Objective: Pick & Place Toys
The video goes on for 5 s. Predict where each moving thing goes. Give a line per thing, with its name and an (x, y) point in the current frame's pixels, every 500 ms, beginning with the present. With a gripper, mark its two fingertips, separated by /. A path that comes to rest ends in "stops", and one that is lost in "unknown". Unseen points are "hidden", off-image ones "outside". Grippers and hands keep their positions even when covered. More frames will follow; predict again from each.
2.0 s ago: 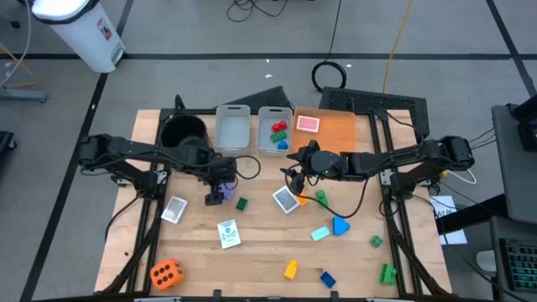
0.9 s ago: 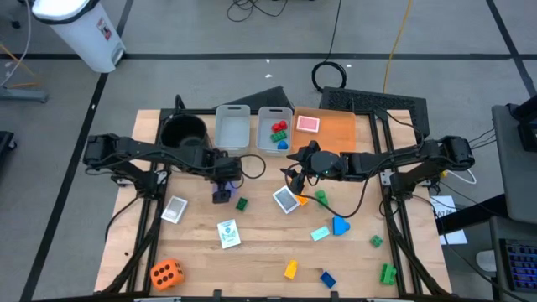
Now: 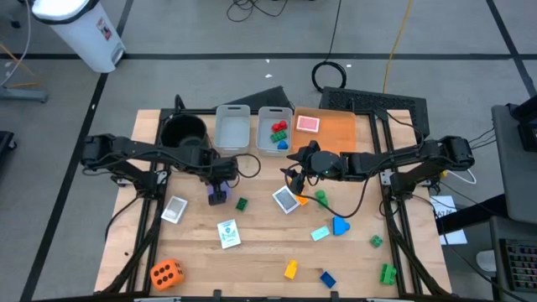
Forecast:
robot's left gripper: (218, 179)/(221, 199) (220, 179)/(222, 199) (221, 181)/(223, 196) (220, 182)/(222, 197) (217, 181)/(219, 196) (209, 183)/(214, 201) (205, 188)/(213, 205) (218, 170)/(224, 189) (209, 168)/(212, 190) (205, 176)/(204, 198) (213, 179)/(209, 201)

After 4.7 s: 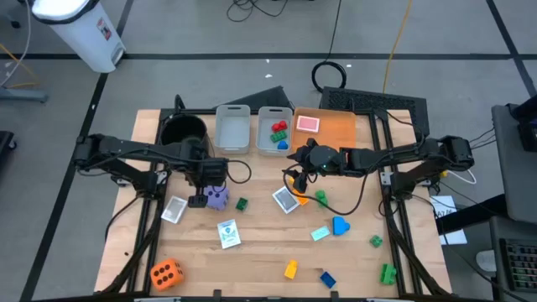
robot's left gripper: (204, 180)/(202, 201) (214, 179)/(210, 200) (214, 180)/(209, 202) (215, 182)/(209, 203) (217, 183)/(211, 204) (217, 185)/(210, 206) (218, 186)/(213, 207) (217, 187)/(212, 208) (218, 186)/(215, 207) (218, 187)/(217, 206) (223, 185)/(223, 204)

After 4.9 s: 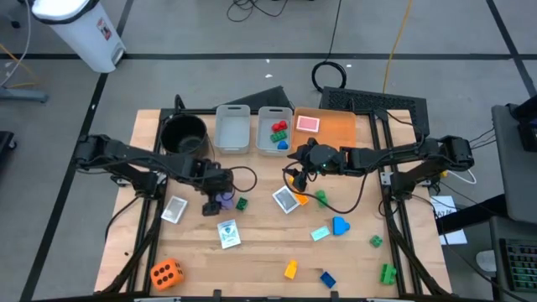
purple foam die: (222, 197) (226, 167) (229, 136) (233, 119) (237, 111) (239, 108) (237, 109) (236, 110) (235, 112) stops
robot's left gripper: (222, 186)/(221, 205) (228, 164)/(229, 184) (224, 120)/(230, 138) (226, 112)/(233, 128) (231, 104)/(243, 115) (229, 101)/(246, 106) (227, 105)/(245, 107) (225, 110)/(243, 109) stops
robot's right gripper: (282, 169)/(287, 158) (284, 166)/(289, 154) (284, 165)/(289, 154) (284, 165)/(289, 153) (284, 160)/(290, 149) (286, 159)/(291, 148) (290, 161)/(296, 150) (298, 161)/(304, 150) (299, 165)/(303, 153) (297, 162)/(302, 151) (298, 158)/(304, 147)

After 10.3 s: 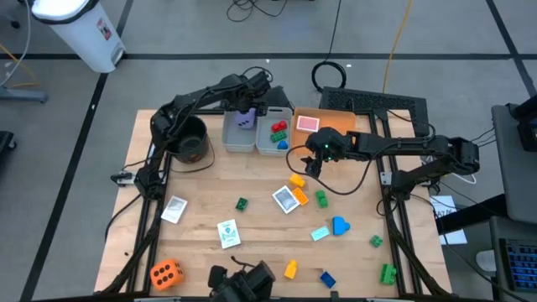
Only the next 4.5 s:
robot's right gripper: (300, 159)/(306, 148) (300, 159)/(306, 148) (300, 159)/(306, 148) (300, 159)/(306, 149) (300, 159)/(306, 149) (300, 159)/(306, 148) (298, 157)/(304, 147) (298, 157)/(304, 147) (292, 148)/(297, 140) (279, 116)/(284, 115)

